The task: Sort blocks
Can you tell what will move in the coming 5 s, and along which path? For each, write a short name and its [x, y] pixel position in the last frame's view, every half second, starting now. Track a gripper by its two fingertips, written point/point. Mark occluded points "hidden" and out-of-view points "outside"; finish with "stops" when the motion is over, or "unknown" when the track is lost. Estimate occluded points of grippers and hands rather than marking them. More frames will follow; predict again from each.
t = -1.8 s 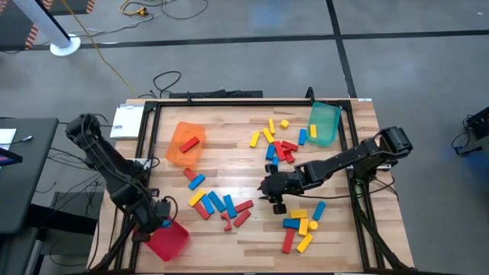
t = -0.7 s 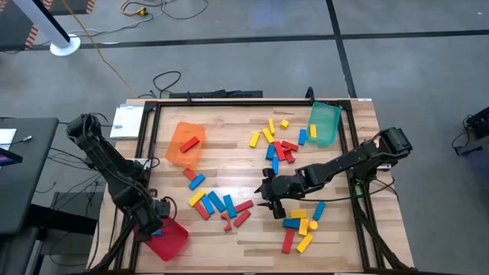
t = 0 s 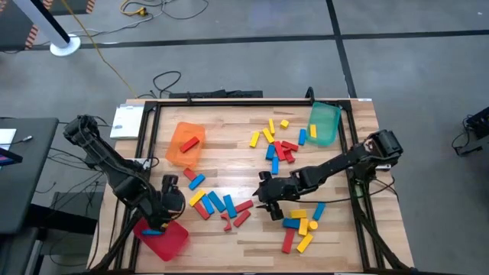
yellow rectangular block: [197, 197] [197, 197] [197, 197] hidden hidden hidden hidden hidden hidden [238, 177] [238, 177]
robot's left gripper: [183, 198]/[181, 211] [195, 182]/[193, 194] [194, 188]/[192, 199] [187, 199]/[189, 210] [194, 195]/[197, 205] [195, 192]/[197, 202] [196, 194]/[196, 199] [209, 183]/[209, 188] [228, 176]/[228, 181] [233, 176]/[232, 182] [234, 176]/[233, 181]
robot's right gripper: [256, 208]/[253, 196] [258, 193]/[257, 181] [259, 200]/[257, 188] [258, 198]/[255, 187] [258, 198]/[256, 187] [259, 200]/[256, 188] [257, 200]/[255, 188] [245, 199]/[243, 187] [237, 189]/[237, 176] [237, 185]/[237, 173] [238, 182]/[238, 176]

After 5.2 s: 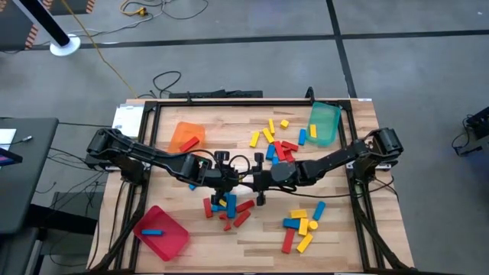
yellow rectangular block: [238, 176] [241, 173] hidden hidden hidden hidden hidden hidden hidden hidden [321, 134]
robot's left gripper: [234, 176]/[233, 181] [228, 166]/[228, 179] [214, 168]/[213, 181] [203, 177]/[202, 190] [193, 187]/[191, 199] [196, 183]/[195, 194] [201, 176]/[202, 188] [201, 172]/[203, 183] [204, 173]/[205, 183] [210, 184]/[209, 195] [208, 197]/[203, 208]
robot's right gripper: [238, 182]/[238, 176] [242, 175]/[243, 169] [281, 139]/[284, 134] [312, 123]/[316, 119] [317, 125]/[321, 122] [318, 127]/[323, 124] [322, 133]/[327, 130] [316, 133]/[325, 127] [310, 129]/[320, 122] [294, 142]/[300, 131] [278, 168]/[279, 155]

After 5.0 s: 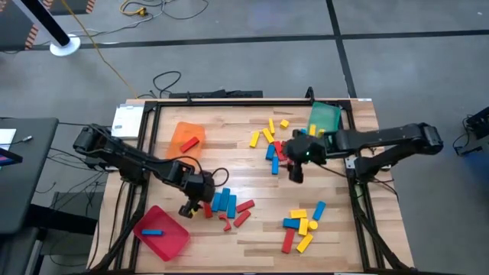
red rectangular block: [245, 206] [245, 206] [245, 206] [245, 206] [245, 206] [245, 206] [245, 206] [245, 206] [243, 204] [236, 201] [234, 204]
robot's left gripper: [208, 197]/[203, 208] [209, 198]/[202, 208] [208, 199]/[202, 207] [202, 204]/[202, 204] [204, 201]/[201, 205] [208, 197]/[202, 206] [207, 197]/[201, 205] [210, 195]/[204, 204] [215, 192]/[210, 202] [217, 185]/[213, 196] [227, 184]/[223, 196]
robot's right gripper: [278, 168]/[279, 155] [268, 183]/[268, 170] [263, 192]/[262, 179] [257, 192]/[256, 179] [256, 198]/[255, 185] [258, 203]/[256, 191] [254, 210]/[251, 198] [252, 208]/[250, 198] [251, 205]/[250, 202] [243, 202]/[242, 198] [242, 206]/[239, 201]

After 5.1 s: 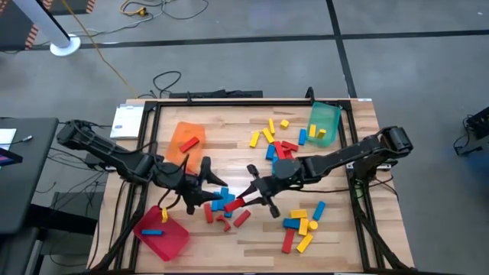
red rectangular block: [235, 205] [234, 202] [234, 203] [234, 204] [235, 205] [234, 205] [234, 204] [234, 203] [234, 203] [222, 176] [202, 135]
robot's left gripper: [228, 187]/[223, 197] [226, 199]/[222, 210] [229, 198]/[225, 208] [235, 203]/[232, 211] [232, 210]/[229, 215] [233, 208]/[230, 213] [232, 208]/[230, 212] [234, 204]/[230, 211] [233, 207]/[231, 209] [231, 184]/[230, 187] [206, 127]/[207, 130]
robot's right gripper: [242, 207]/[240, 202] [241, 205]/[239, 200] [242, 206]/[239, 201] [242, 206]/[239, 202] [242, 206]/[239, 201] [242, 205]/[239, 201] [242, 205]/[239, 201] [242, 205]/[239, 201] [242, 206]/[240, 201] [244, 195]/[240, 183] [248, 194]/[245, 183]

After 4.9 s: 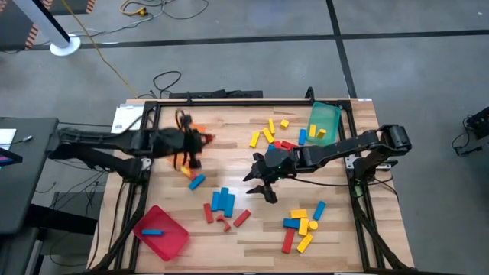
red rectangular block: [206, 139] [191, 125] [187, 128] [186, 129] [185, 132] stops
robot's left gripper: [211, 134]/[212, 137] [195, 121]/[196, 123] [188, 125]/[190, 127] [187, 126]/[189, 128] [186, 129]/[188, 131] [185, 129]/[190, 133] [184, 125]/[191, 132] [185, 120]/[192, 127] [197, 141]/[197, 154] [206, 180]/[200, 194] [213, 195]/[207, 208]
robot's right gripper: [247, 194]/[244, 182] [250, 200]/[247, 189] [250, 199]/[247, 187] [250, 199]/[247, 187] [250, 199]/[247, 188] [250, 201]/[247, 190] [250, 201]/[247, 189] [250, 200]/[247, 188] [252, 204]/[248, 193] [254, 215]/[248, 203] [240, 213]/[235, 202]

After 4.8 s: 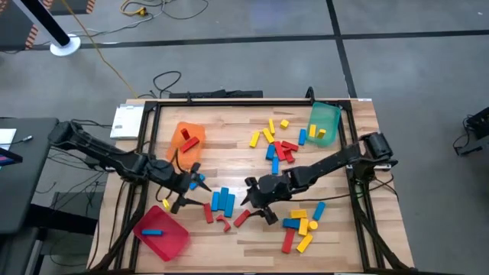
blue rectangular block: [229, 205] [231, 205] [237, 204] [249, 205] [246, 200] [243, 195] [237, 191] [226, 188] [222, 183] [221, 180] [221, 177]
robot's left gripper: [212, 192]/[206, 205] [213, 195]/[208, 208] [213, 195]/[208, 207] [213, 195]/[208, 207] [213, 195]/[208, 208] [213, 194]/[208, 206] [216, 189]/[211, 202] [220, 180]/[217, 194] [219, 176]/[217, 189] [218, 178]/[218, 183] [217, 182]/[216, 185]
robot's right gripper: [247, 217]/[241, 206] [234, 215]/[229, 205] [248, 213]/[244, 204] [252, 206]/[248, 197] [256, 203]/[250, 192] [254, 197]/[252, 193] [246, 191]/[245, 189] [231, 189]/[231, 187] [226, 185]/[226, 182] [226, 182]/[226, 179] [228, 186]/[227, 180]

